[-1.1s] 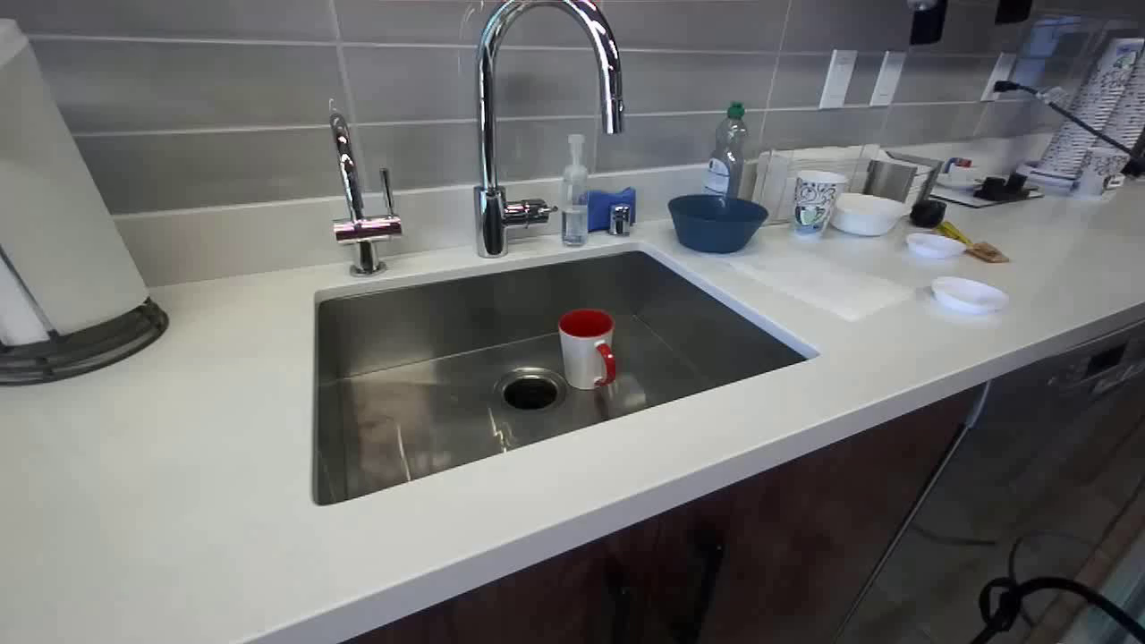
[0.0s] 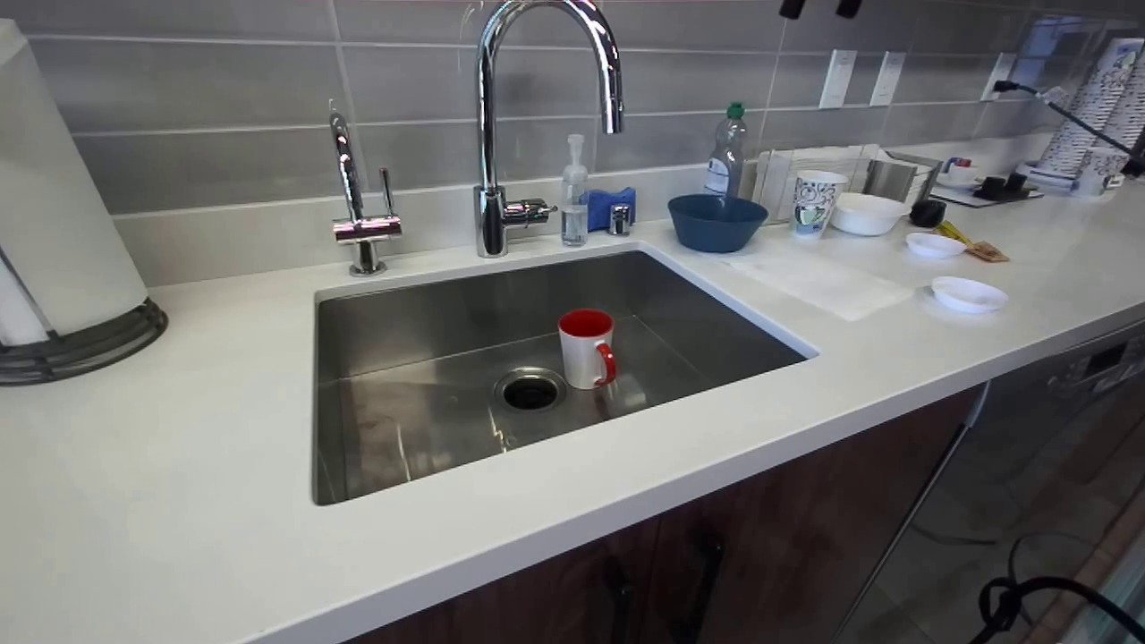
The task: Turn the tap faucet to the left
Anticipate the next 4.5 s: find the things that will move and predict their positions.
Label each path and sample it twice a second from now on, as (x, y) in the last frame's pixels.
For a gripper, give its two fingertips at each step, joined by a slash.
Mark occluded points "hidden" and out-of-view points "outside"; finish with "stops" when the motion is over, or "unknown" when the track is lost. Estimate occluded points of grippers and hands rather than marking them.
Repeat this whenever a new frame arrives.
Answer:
chrome gooseneck faucet spout: (544, 86) (544, 86) (544, 86) (535, 86) (513, 86) (482, 86) (465, 86) stops
black robot gripper: (789, 16)/(846, 16) (715, 30)/(749, 33) (641, 45)/(652, 50) (588, 46)/(595, 52) (542, 46)/(549, 52) (490, 54)/(497, 59) (460, 79)/(467, 84) (562, 89)/(572, 94) (649, 73)/(660, 77) outside

